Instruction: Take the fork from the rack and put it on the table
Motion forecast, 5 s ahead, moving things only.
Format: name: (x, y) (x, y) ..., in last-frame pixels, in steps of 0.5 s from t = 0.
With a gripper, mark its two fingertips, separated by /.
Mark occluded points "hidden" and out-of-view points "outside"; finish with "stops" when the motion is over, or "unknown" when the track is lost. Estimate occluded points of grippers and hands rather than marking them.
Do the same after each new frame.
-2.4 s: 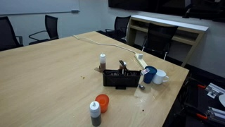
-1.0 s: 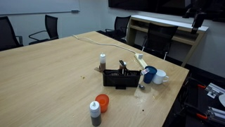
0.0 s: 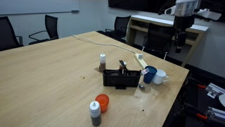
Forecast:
gripper: (175, 46)/(178, 52) (172, 47)/(174, 53) (171, 50)/(174, 57) (164, 59)/(170, 65) (160, 60)/(166, 65) (159, 62)/(165, 67) (152, 67)/(157, 73) (145, 66)/(149, 73) (142, 66)/(145, 72) (143, 69)/(144, 72) (142, 70)/(142, 70)

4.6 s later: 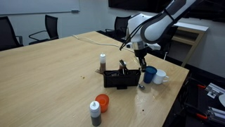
silver fork: (137, 73) (136, 71) (135, 67) (134, 61) (137, 55) (143, 57) (145, 78) (141, 91) (137, 93) (136, 95) (137, 95)
dark metal utensil: (126, 68) (126, 66) (125, 66) (125, 64) (127, 61) (122, 68) stops
gripper: (143, 70)/(144, 72) (142, 70)/(142, 70) (142, 65)/(142, 66) (140, 59)/(141, 59) (145, 52)/(145, 52) (151, 52)/(152, 53) (155, 75)/(156, 75) (152, 89)/(152, 89) (147, 89)/(147, 89) (146, 92)/(146, 92) (145, 93)/(145, 93)

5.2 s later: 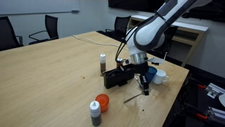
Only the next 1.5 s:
silver fork: (137, 96) (135, 90) (133, 91) (132, 98)
gripper: (147, 94)/(147, 95) (144, 89)/(144, 90) (142, 90)/(142, 90) (142, 90)/(144, 94)

